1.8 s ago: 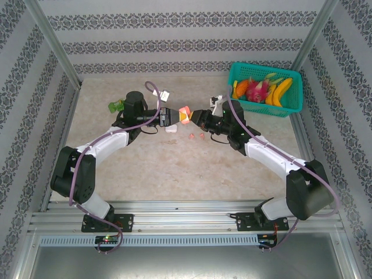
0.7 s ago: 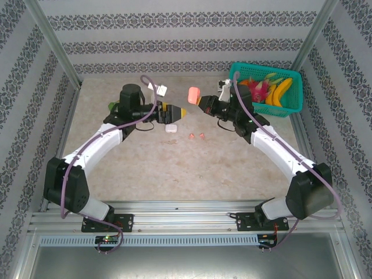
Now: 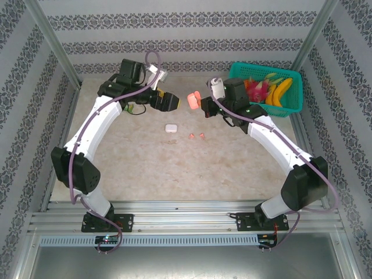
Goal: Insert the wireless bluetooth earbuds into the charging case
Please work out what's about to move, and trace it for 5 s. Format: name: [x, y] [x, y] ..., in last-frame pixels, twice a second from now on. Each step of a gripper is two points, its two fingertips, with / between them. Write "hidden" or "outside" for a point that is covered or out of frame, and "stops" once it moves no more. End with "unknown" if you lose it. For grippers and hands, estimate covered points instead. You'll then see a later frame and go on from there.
pink charging case: [194, 100] [195, 110] stops
robot's left gripper: [167, 96]/[180, 103] [177, 107]/[183, 112] [183, 111]/[186, 114] [188, 116]/[191, 119] [190, 116]/[191, 118] stops
robot's right gripper: [202, 102]/[202, 102] [204, 110]/[204, 109] [200, 111]/[201, 111] stops

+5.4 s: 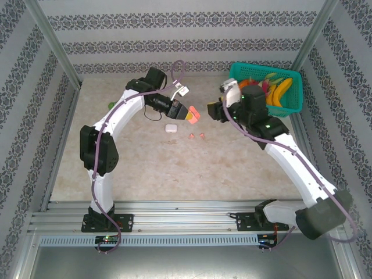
pink charging case: [194, 115] [183, 109] [174, 103] [171, 102] [158, 95] stops
robot's left gripper: [190, 117]/[191, 117] [180, 111]/[182, 113] [173, 106]/[175, 108] [170, 105]/[172, 107] [157, 98]/[160, 100] stops
robot's right gripper: [209, 105]/[219, 100] [225, 106]/[237, 109] [204, 124]/[214, 129] [194, 131]/[201, 136] [187, 131]/[195, 138] [188, 134]/[195, 141] [190, 133]/[196, 140] [190, 134]/[196, 140] [191, 135]/[196, 139] stops

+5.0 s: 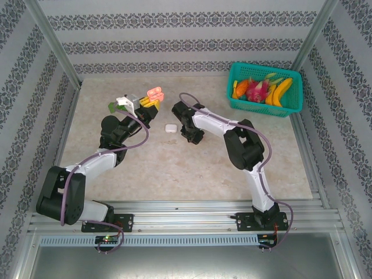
pink charging case: [155, 95] [155, 95] [155, 95] [155, 95] [155, 95] [155, 95] [155, 95] [155, 95] [156, 96] [163, 99] [173, 102]
robot's left gripper: [155, 98]/[157, 100] [154, 99]/[157, 101] [154, 99]/[157, 101] [154, 99]/[157, 101] [154, 99]/[157, 101] [154, 99]/[157, 101] [154, 99]/[157, 101] [154, 99]/[157, 101] [154, 100]/[157, 102] [158, 101]/[161, 103] [171, 104]/[173, 107]
robot's right gripper: [191, 138]/[195, 141] [188, 151]/[192, 153] [187, 152]/[195, 154] [186, 150]/[194, 152] [185, 150]/[193, 152] [186, 150]/[193, 153] [186, 151]/[193, 153] [187, 151]/[192, 153] [190, 152]/[195, 153] [196, 132]/[200, 134] [204, 102]/[208, 104]

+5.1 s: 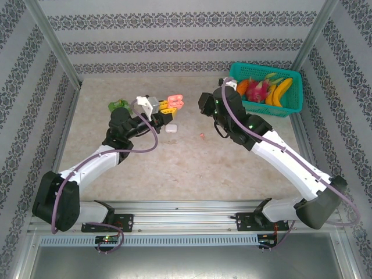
pink charging case: [176, 102] [185, 92] [190, 90] [190, 90] [190, 90] [190, 91] [191, 92] [191, 92] [190, 93] [190, 94] [186, 99]
robot's left gripper: [174, 105]/[176, 108] [184, 97]/[187, 100] [189, 93]/[192, 97] [189, 93]/[192, 97] [189, 93]/[192, 97] [188, 94]/[191, 97] [189, 95]/[192, 98] [189, 96]/[192, 99] [188, 97]/[191, 100] [188, 97]/[191, 100] [189, 101]/[191, 104]
robot's right gripper: [203, 97]/[208, 99] [200, 83]/[204, 85] [197, 83]/[200, 84] [192, 86]/[194, 88] [190, 86]/[193, 88] [189, 88]/[191, 90] [189, 91]/[192, 93] [189, 92]/[194, 96] [188, 90]/[196, 95] [191, 91]/[199, 97] [198, 107]/[204, 111]

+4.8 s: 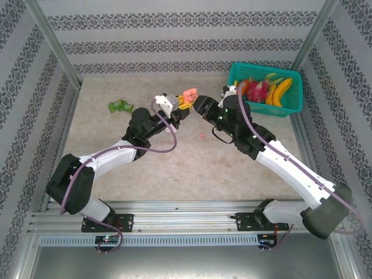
pink charging case: [190, 96] [181, 104] [175, 108] [174, 109] [172, 110] [171, 110] [166, 108] stops
pink earbud: hidden hidden [203, 145] [203, 145] [203, 145] hidden hidden hidden hidden [194, 149] [194, 149]
robot's left gripper: [188, 99]/[191, 102] [182, 107]/[185, 109] [173, 113]/[176, 115] [171, 113]/[174, 115] [170, 114]/[173, 116] [170, 114]/[173, 116] [164, 111]/[167, 113] stops
robot's right gripper: [196, 100]/[202, 105] [210, 124]/[217, 129] [208, 138]/[216, 143] [200, 133]/[209, 136] [199, 138]/[207, 140] [191, 151]/[199, 154] [195, 147]/[204, 150] [192, 150]/[200, 153] [190, 145]/[198, 148] [192, 141]/[200, 144] [184, 136]/[192, 139]

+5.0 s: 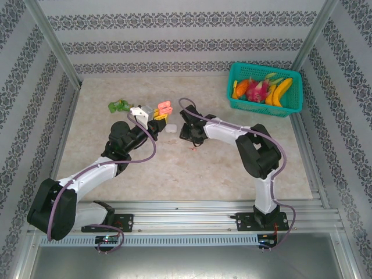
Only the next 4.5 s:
pink charging case: [165, 108] [165, 108] [165, 108] [165, 108] [165, 107] [165, 107] [166, 106] [165, 106] [160, 99] [158, 97]
robot's left gripper: [163, 112]/[166, 114] [163, 112]/[166, 114] [164, 112]/[167, 114] [164, 112]/[167, 114] [164, 111]/[167, 114] [164, 111]/[167, 113] [164, 111]/[167, 113] [164, 110]/[167, 112] [159, 104]/[162, 106] [157, 101]/[160, 103]
robot's right gripper: [185, 136]/[192, 139] [181, 145]/[189, 146] [187, 149]/[195, 151] [197, 151]/[205, 155] [198, 155]/[205, 158] [198, 155]/[202, 156] [199, 155]/[200, 155] [205, 151]/[206, 151] [210, 155]/[211, 154] [200, 161]/[201, 160]

